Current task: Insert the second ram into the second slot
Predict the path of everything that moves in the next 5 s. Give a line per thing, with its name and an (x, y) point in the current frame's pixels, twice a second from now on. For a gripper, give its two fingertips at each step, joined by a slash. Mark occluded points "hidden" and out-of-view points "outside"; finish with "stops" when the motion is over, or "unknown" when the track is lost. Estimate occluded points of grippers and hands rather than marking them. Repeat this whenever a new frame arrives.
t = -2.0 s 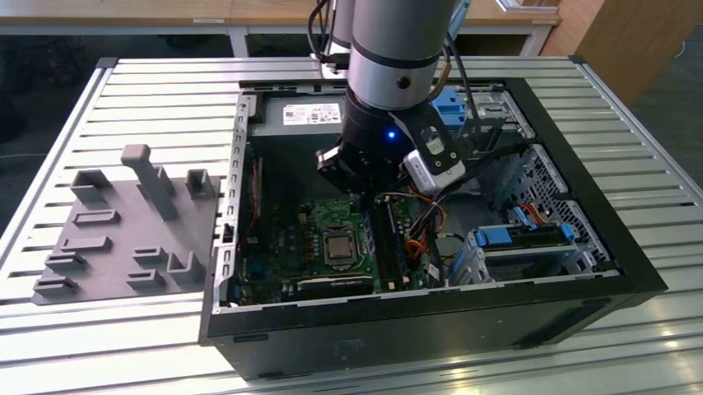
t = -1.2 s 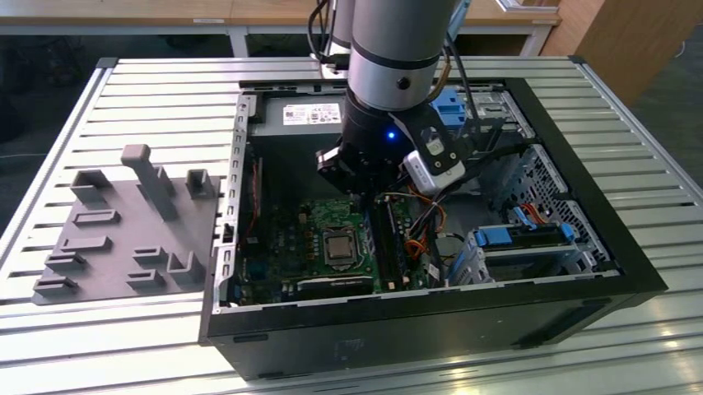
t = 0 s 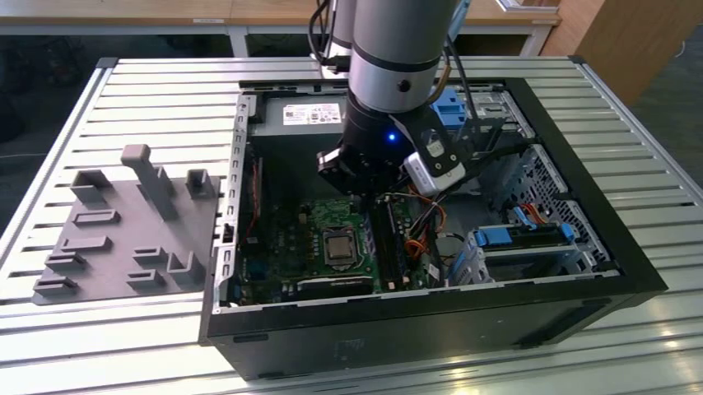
RAM stick: (368, 229) (368, 230) (369, 231) (369, 231) (370, 233) (371, 235) (370, 238) (372, 240) stops
gripper: (368, 209)/(365, 209) (368, 209)/(366, 209) (369, 209)/(366, 209) (369, 210)/(366, 210) (371, 211)/(368, 211) (372, 213)/(369, 213) (372, 216)/(369, 216) (373, 217)/(370, 217) (376, 217)/(373, 218) stops

